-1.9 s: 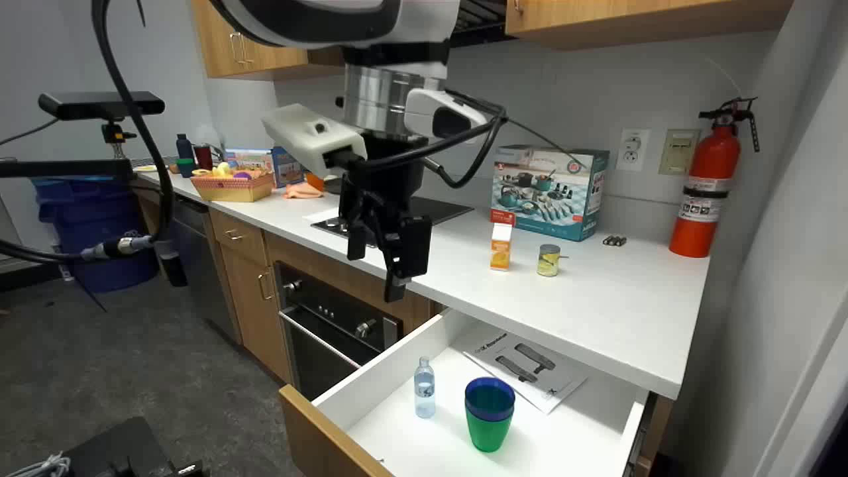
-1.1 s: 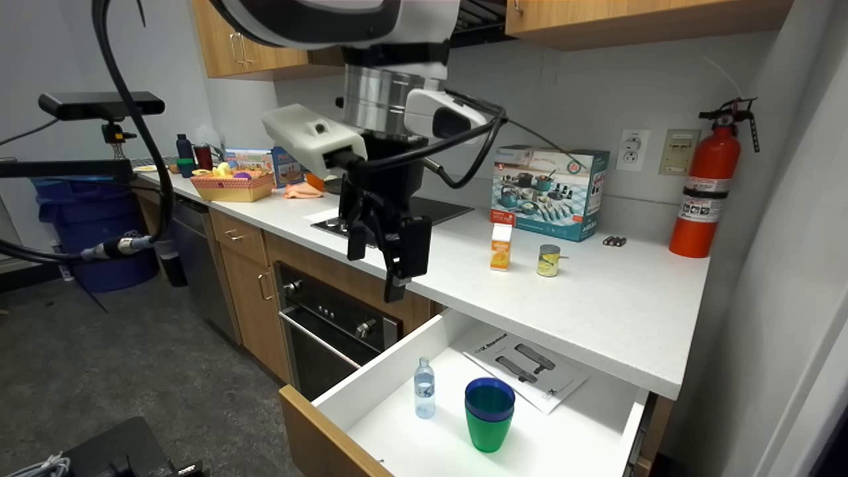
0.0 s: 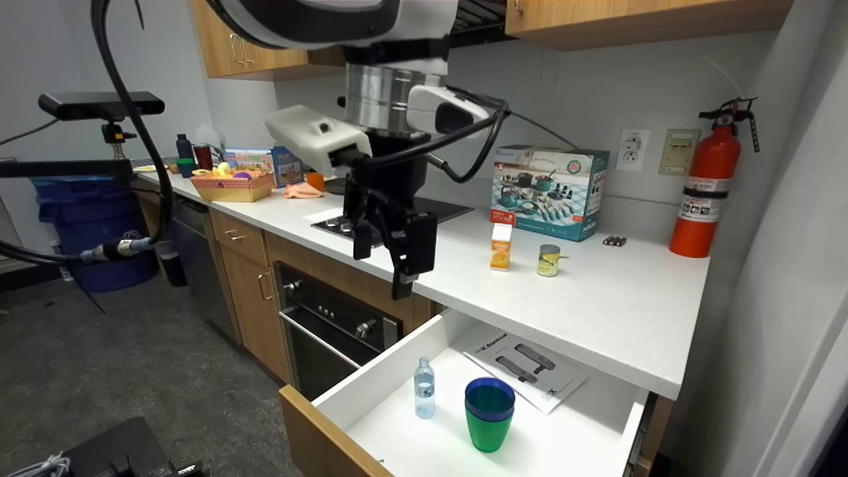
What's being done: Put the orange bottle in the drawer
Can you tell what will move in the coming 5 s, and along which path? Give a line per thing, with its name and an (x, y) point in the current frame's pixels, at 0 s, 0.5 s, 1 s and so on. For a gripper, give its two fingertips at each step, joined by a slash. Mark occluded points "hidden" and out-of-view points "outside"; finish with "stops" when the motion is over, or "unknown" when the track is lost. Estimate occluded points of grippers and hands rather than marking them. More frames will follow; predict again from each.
gripper: (401, 297)/(365, 261) (424, 293)/(384, 265) (440, 296)/(401, 270) (440, 296)/(401, 270) (455, 286)/(415, 262) (482, 268)/(439, 246) (485, 271)/(440, 248) (485, 271)/(440, 248) (485, 271)/(440, 248) (495, 269)/(449, 246) (511, 246)/(463, 231)

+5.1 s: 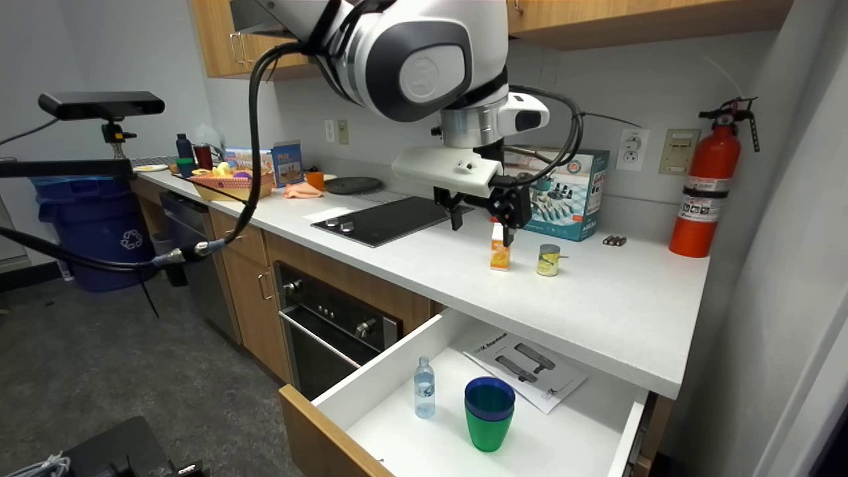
gripper: (507, 244)/(460, 230) (489, 235)/(450, 227) (494, 232)/(457, 225) (496, 238)/(460, 230) (510, 245)/(475, 236) (524, 237)/(488, 229) (512, 238)/(476, 231) stops

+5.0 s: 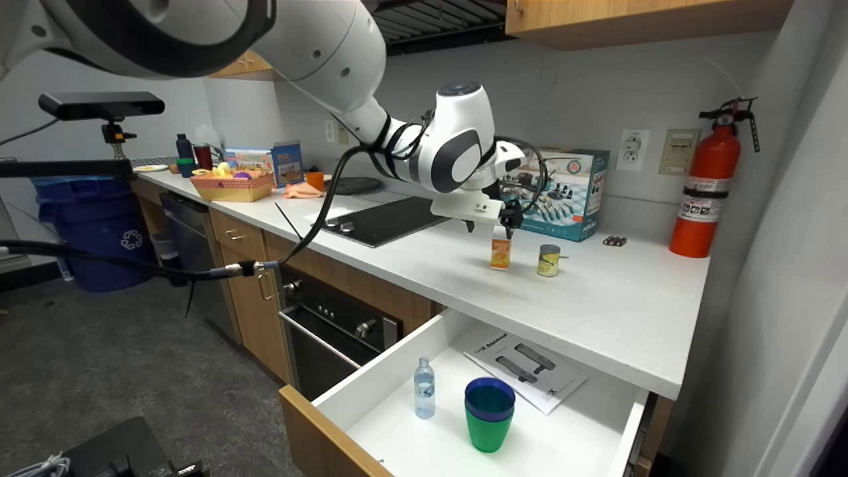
orange juice carton: (501, 246) (502, 246) (502, 246) (503, 245) (504, 241) (498, 254) (490, 275) (488, 277) (487, 278) (485, 282) (478, 302)
gripper: (509, 236)/(473, 231) (520, 239)/(485, 234) (514, 242)/(494, 239) (512, 240)/(496, 237) (516, 232)/(499, 230) (509, 247)/(491, 245) (502, 268)/(482, 265) (500, 268)/(480, 265) (499, 268)/(480, 265) (498, 274)/(478, 271) (496, 290)/(474, 284)

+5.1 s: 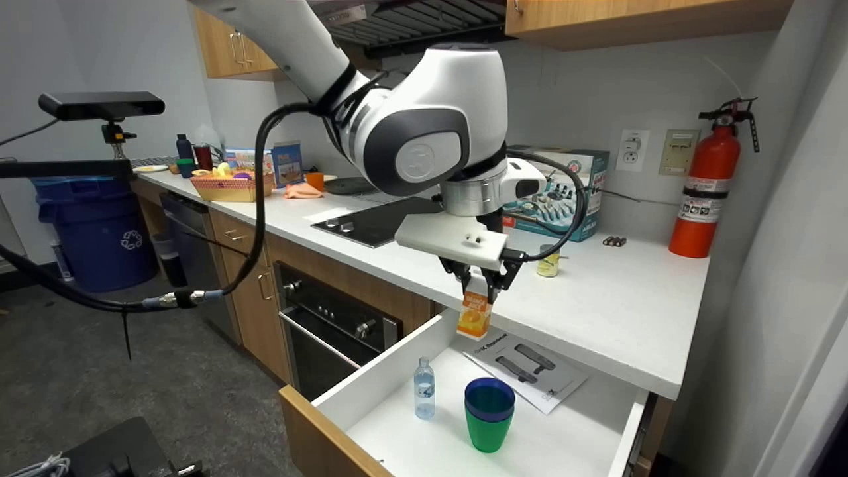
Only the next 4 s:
orange juice carton: (476, 309) (456, 353) (435, 384) (424, 396) (427, 406) (426, 420) stops
gripper: (492, 300)/(470, 293) (474, 344)/(451, 336) (452, 374)/(428, 366) (439, 383)/(415, 376) (441, 392)/(417, 387) (439, 403)/(415, 399) (447, 404)/(412, 398) (459, 407)/(406, 398) (467, 392)/(410, 384)

